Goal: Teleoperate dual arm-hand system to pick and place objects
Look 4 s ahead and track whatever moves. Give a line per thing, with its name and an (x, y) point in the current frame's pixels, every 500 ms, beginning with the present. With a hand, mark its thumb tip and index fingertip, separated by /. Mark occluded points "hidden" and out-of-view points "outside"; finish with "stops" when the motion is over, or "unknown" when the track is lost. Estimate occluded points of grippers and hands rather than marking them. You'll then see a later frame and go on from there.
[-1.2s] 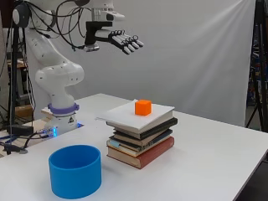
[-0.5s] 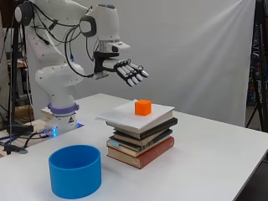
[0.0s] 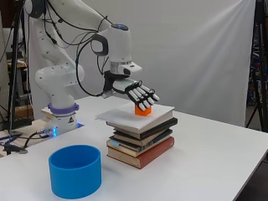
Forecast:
orange cube: (143, 108) (131, 89) (114, 88) (92, 114) (79, 136) (78, 151) (77, 166) (76, 173) (76, 173)
five-fingered robot hand: (146, 101)/(158, 100) (134, 85)/(142, 87) (119, 86)/(123, 89) (100, 112)/(101, 115) (92, 123)/(89, 128) (98, 113)/(93, 119) (104, 103)/(97, 111) (118, 75)/(118, 74) (129, 50)/(138, 41)

